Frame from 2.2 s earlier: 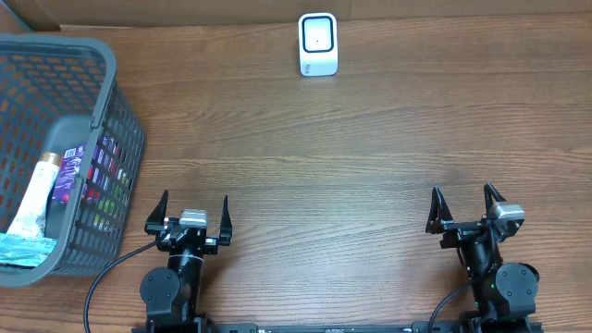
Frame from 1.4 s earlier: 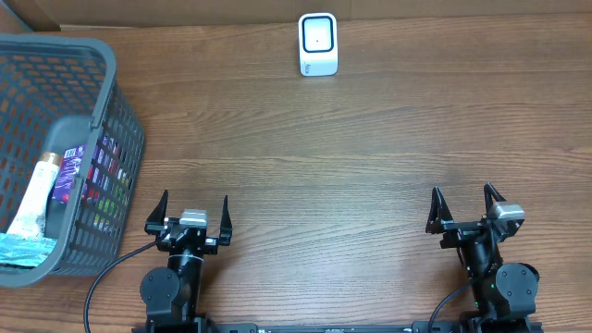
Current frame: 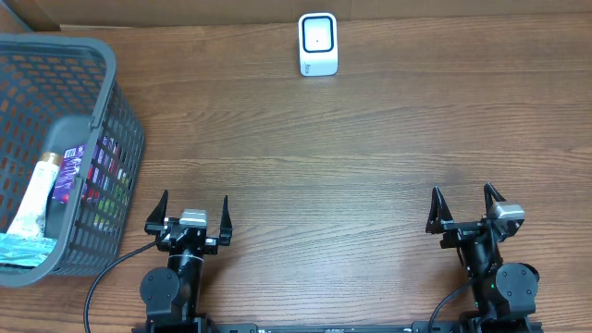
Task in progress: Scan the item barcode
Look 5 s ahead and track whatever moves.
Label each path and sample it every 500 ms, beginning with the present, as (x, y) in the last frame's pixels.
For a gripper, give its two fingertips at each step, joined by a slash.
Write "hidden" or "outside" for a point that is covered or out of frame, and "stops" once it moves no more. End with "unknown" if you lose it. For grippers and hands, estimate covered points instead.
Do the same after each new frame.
robot's left gripper: (170, 193)/(221, 199) (170, 193)/(221, 199) (170, 193)/(221, 199) (175, 192)/(225, 200) (165, 165)/(222, 179) (161, 114)/(217, 125) (152, 90)/(208, 92) outside/(25, 104) (31, 172)/(59, 131) (66, 160)/(95, 129) (93, 167)/(118, 146)
robot's right gripper: (436, 189)/(484, 185) (436, 189)/(484, 185) (437, 188)/(485, 185) (434, 190)/(482, 186) (436, 186)/(486, 177) (441, 148)/(495, 145) (428, 125)/(479, 123) (421, 127)/(471, 126) stops

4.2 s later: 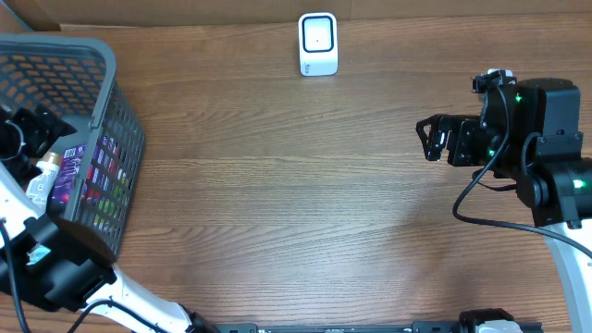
purple packet: (85, 172) (85, 172) (85, 172) (59, 134) (87, 80) (262, 121) (290, 156) (313, 184) stops
robot's left gripper: (45, 167)/(73, 131) (80, 160)/(109, 132) (102, 160)/(103, 160) (58, 121)/(59, 121) (98, 56)/(99, 55) (290, 120)/(291, 120) (317, 169)/(324, 174) (279, 77)/(314, 89) (42, 81)/(78, 53) (35, 189)/(55, 155) (72, 199)/(97, 172)

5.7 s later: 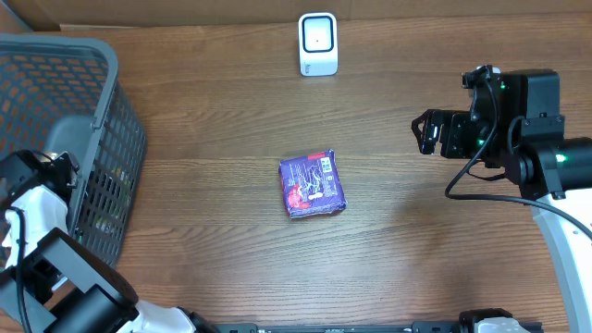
green and yellow pouch: (110, 199) (108, 203) (101, 200) (95, 199) (65, 176) (43, 120) (174, 92) (258, 148) (258, 175) (260, 181) (261, 181)
robot's left gripper: (95, 206)/(117, 189) (104, 196)/(104, 196) (65, 179)/(65, 179) (91, 225)/(113, 204) (101, 215)/(102, 214) (18, 122)/(19, 121) (186, 104)/(187, 103) (260, 165)/(261, 165) (258, 190)/(259, 190) (255, 189)/(267, 187) (177, 86)/(205, 79)

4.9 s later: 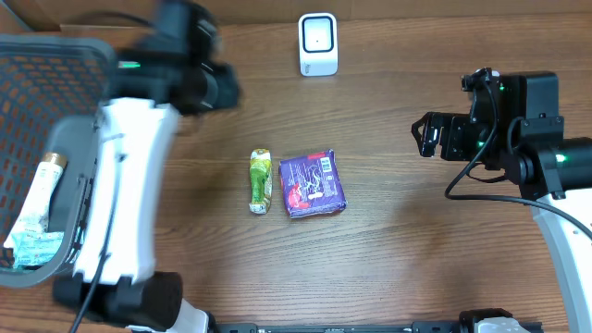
purple packet: (313, 184) (313, 184) (313, 184) (313, 184) (313, 184) (313, 184) (313, 184) (313, 184) (314, 185) (319, 187) (325, 189)
green and yellow pouch: (261, 181) (261, 181) (261, 181) (261, 181) (261, 181) (261, 181) (261, 181) (261, 181) (263, 181) (271, 181) (280, 180)
white tube with gold cap: (36, 203) (36, 203) (36, 203) (36, 203) (36, 203) hidden hidden (87, 93) (190, 114) (221, 141) (252, 167)
teal packet: (39, 248) (39, 248) (39, 248) (39, 248) (39, 247) (39, 243) hidden hidden (86, 226) stops
robot's left gripper: (217, 104)/(241, 99) (26, 134)/(45, 121) (6, 163)/(28, 148) (31, 171)/(64, 162) (33, 176)/(73, 172) (45, 188)/(46, 187) (46, 134)/(46, 134) (45, 19)/(46, 19) (199, 109)/(200, 109) (240, 160)/(240, 160) (242, 161)/(276, 157)

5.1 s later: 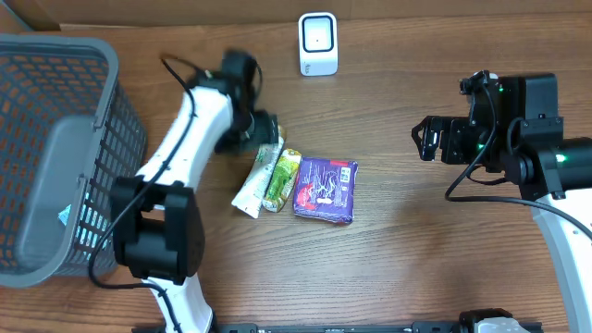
teal packet: (86, 226) hidden (86, 226) (86, 226) (86, 226) (71, 198) (52, 94) (209, 76) hidden (336, 117) (336, 117)
robot's left gripper: (236, 150)/(273, 145) (90, 88)/(146, 62) outside/(27, 154) (71, 234)/(97, 197) (84, 231)/(95, 217) (78, 209)/(78, 209) (24, 77)/(24, 77) (249, 76)/(249, 76) (358, 129)/(358, 129) (255, 68)/(299, 72) (70, 100)/(122, 80)
robot's right gripper: (414, 133)/(461, 134) (414, 133)/(461, 134) (414, 133)/(461, 134) (414, 133)/(461, 134) (414, 133)/(461, 134) (414, 135)/(461, 136) (414, 135)/(461, 136) (455, 108)/(503, 119) (484, 115)/(529, 137) (459, 114)/(500, 133) (392, 110)/(432, 117)

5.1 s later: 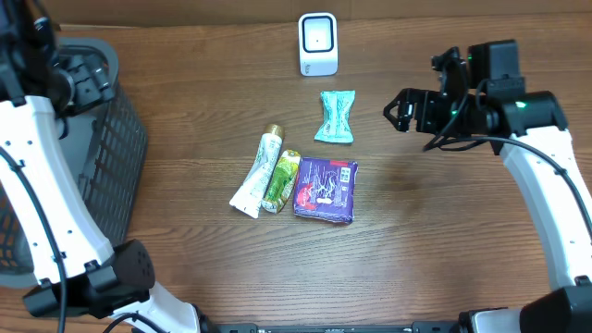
gray plastic basket: (61, 157) (61, 157) (61, 157) (61, 157) (61, 157) (59, 156) (43, 154) (30, 153) stops
robot's left gripper: (57, 113)/(105, 90) (76, 143)/(117, 121) (73, 147)/(120, 122) (63, 135)/(112, 109) (63, 121)/(118, 99) (135, 128)/(184, 128) (109, 135)/(161, 135) (99, 139)/(151, 135) (108, 136)/(158, 132) stops
robot's right gripper: (385, 112)/(425, 118) (380, 114)/(419, 120) (380, 114)/(419, 120) (380, 114)/(419, 120) (378, 112)/(418, 117) (378, 113)/(417, 118) (378, 114)/(418, 119) (378, 110)/(417, 114) (362, 93)/(397, 94) (329, 95)/(361, 93) (326, 97)/(353, 100)

